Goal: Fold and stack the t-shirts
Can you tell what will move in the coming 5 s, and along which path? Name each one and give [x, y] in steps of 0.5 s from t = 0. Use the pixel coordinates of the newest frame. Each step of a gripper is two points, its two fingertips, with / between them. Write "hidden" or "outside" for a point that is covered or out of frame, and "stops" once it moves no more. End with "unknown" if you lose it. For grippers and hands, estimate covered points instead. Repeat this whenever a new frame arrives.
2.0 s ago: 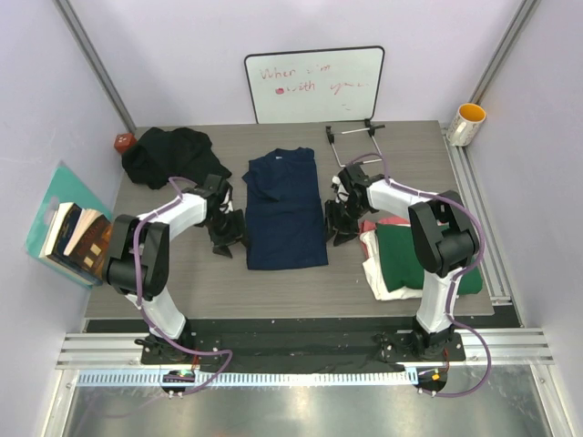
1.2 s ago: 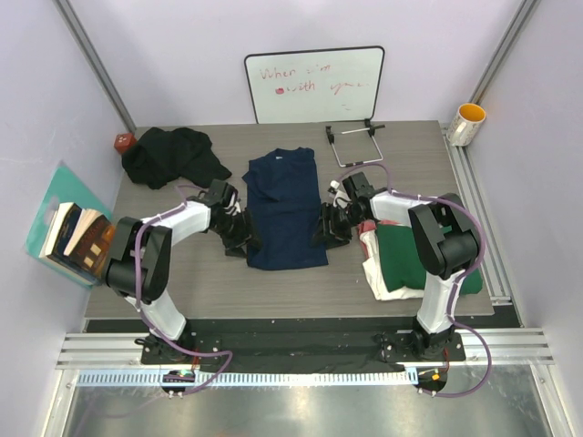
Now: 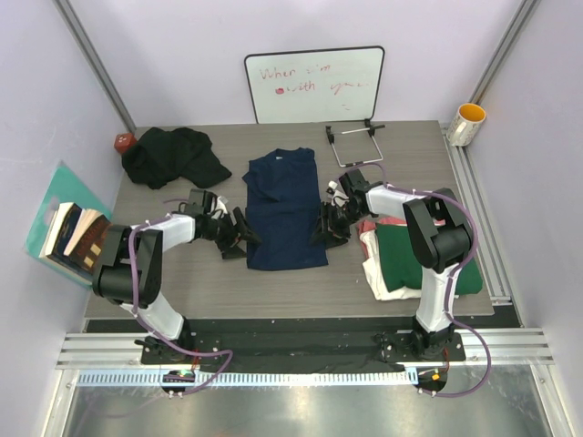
navy blue t-shirt: [285, 210] [285, 210] [285, 211] [283, 215] [282, 218] [282, 219] [282, 221] [275, 204] [272, 191] [271, 178] [271, 169]
robot's left gripper: [248, 254]/[261, 241] [249, 251]/[260, 238] [250, 258]/[264, 248] [252, 263]/[262, 257] [254, 267]/[257, 264] [252, 269]/[263, 261] [255, 269]/[256, 269] [249, 239]/[249, 239] [244, 226]/[244, 225] [246, 182]/[246, 181] [247, 172]/[247, 171]
robot's right gripper: [311, 245]/[321, 249] [311, 245]/[321, 249] [311, 245]/[321, 250] [311, 249]/[319, 252] [309, 258]/[319, 261] [317, 265]/[327, 268] [321, 272]/[321, 272] [313, 251]/[313, 251] [307, 213]/[307, 213] [303, 179]/[303, 179] [299, 164]/[299, 164]

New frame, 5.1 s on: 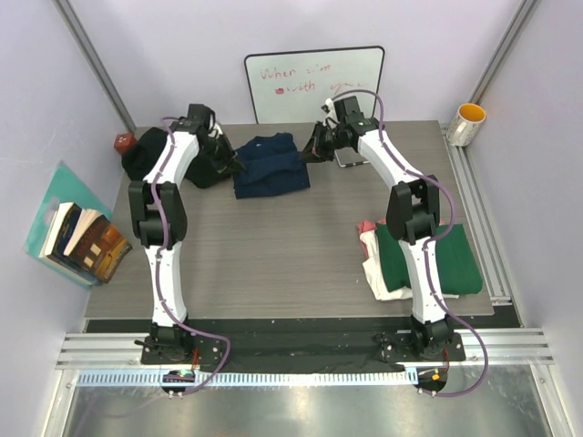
navy blue t-shirt: [271, 168] [268, 157] [262, 153] [255, 152] [253, 151] [251, 152] [251, 152] [252, 152] [258, 170] [264, 192] [262, 230]
robot's left gripper: [246, 170]/[246, 170] [246, 157]/[246, 157] [239, 152]/[240, 152] [229, 154]/[229, 154] [222, 156]/[227, 150] [208, 153]/[216, 143] [237, 136]/[238, 136] [251, 161]/[251, 161] [253, 177]/[253, 177] [258, 213]/[258, 213] [249, 252]/[250, 252]
robot's right gripper: [298, 161]/[298, 161] [285, 140]/[285, 140] [275, 133]/[275, 133] [268, 135]/[269, 136] [267, 133]/[279, 143] [270, 134]/[283, 142] [272, 115]/[272, 115] [272, 158]/[272, 158] [275, 172]/[275, 172] [284, 204]/[284, 204] [290, 244]/[290, 244]

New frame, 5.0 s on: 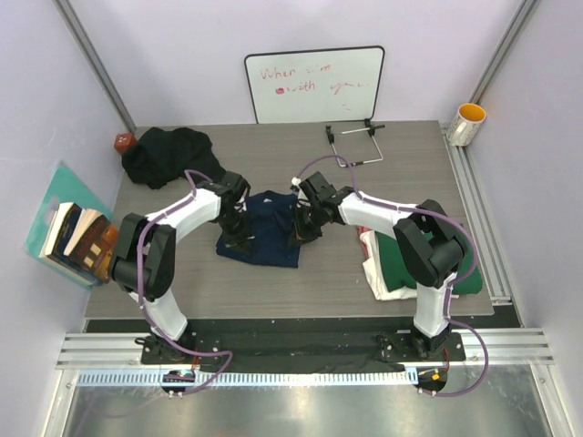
navy blue t-shirt: [262, 230] [262, 230] [263, 229] [264, 221] [260, 217] [257, 214] [254, 214] [257, 215] [270, 213] stops
robot's left gripper: [250, 253]/[250, 253] [255, 220]/[257, 219] [256, 226]/[256, 226] [254, 212]/[254, 212] [240, 209]/[240, 209] [233, 201]/[233, 201] [218, 205]/[221, 204] [200, 211]/[207, 208] [191, 214]/[200, 208] [216, 210]/[225, 200] [234, 209]/[238, 197]
robot's right gripper: [290, 245]/[290, 245] [272, 216]/[272, 216] [283, 226]/[283, 226] [293, 208]/[293, 208] [292, 211]/[292, 211] [289, 210]/[289, 210] [287, 210]/[287, 210] [291, 210]/[293, 210] [310, 200]/[317, 200] [298, 206]/[303, 207] [290, 222]/[294, 222]

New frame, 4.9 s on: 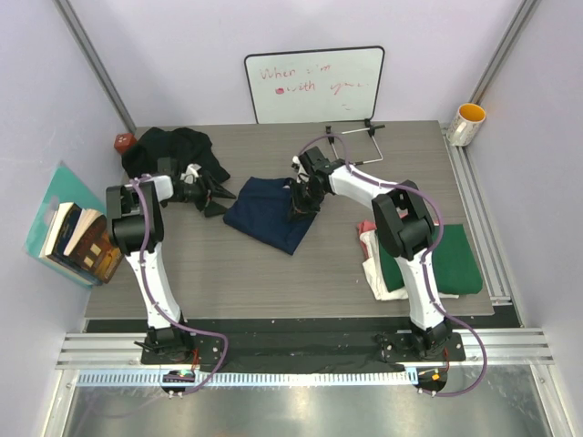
navy blue t-shirt: [272, 214] [273, 215] [274, 215] [276, 220] [280, 227] [280, 227] [286, 218] [301, 212] [309, 188] [351, 167] [382, 183]
robot's left gripper: [231, 210]/[236, 197] [236, 206]/[239, 195] [249, 210]/[254, 200] [259, 220]/[261, 216] [263, 230]/[264, 229] [261, 230]/[261, 229] [265, 225]/[266, 224] [285, 214]/[286, 212] [296, 181]/[297, 179] [345, 156]/[345, 154] [375, 169]/[376, 167]
robot's right gripper: [289, 221]/[293, 221] [293, 223]/[296, 223] [291, 224]/[295, 224] [292, 225]/[295, 225] [299, 223]/[306, 223] [325, 216]/[335, 217] [336, 213]/[347, 216] [341, 207]/[351, 210] [354, 200]/[365, 203] [371, 194]/[383, 199] [416, 164]/[429, 171]

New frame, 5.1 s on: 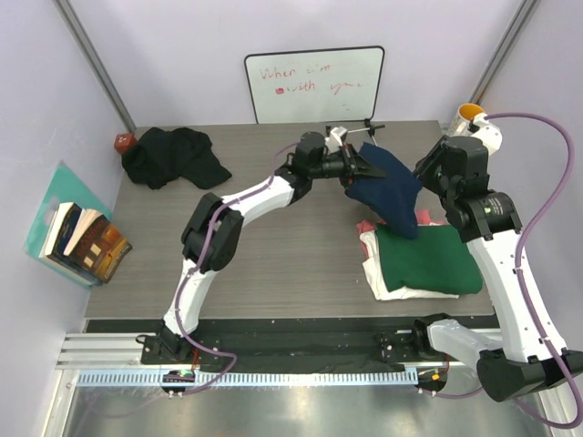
navy blue t-shirt: [387, 188] [408, 204] [437, 207] [422, 246] [415, 254] [408, 252] [408, 252] [408, 252] [405, 254] stops
robot's left gripper: [384, 176]/[385, 175] [409, 190]/[410, 189] [440, 193]/[441, 192] [413, 255]/[414, 254] [399, 254]/[404, 248] [366, 243]/[376, 235] [363, 230]/[373, 223] [376, 213]/[378, 212] [374, 255]/[375, 254] [366, 263]/[366, 263] [324, 246]/[330, 242]
robot's right gripper: [420, 163]/[432, 170] [424, 177]/[436, 185] [429, 183]/[441, 190] [424, 186]/[437, 194] [417, 188]/[428, 196] [417, 188]/[428, 195] [415, 188]/[427, 195] [410, 188]/[422, 195] [407, 223]/[416, 228] [413, 253]/[414, 254] [411, 214]/[424, 221]

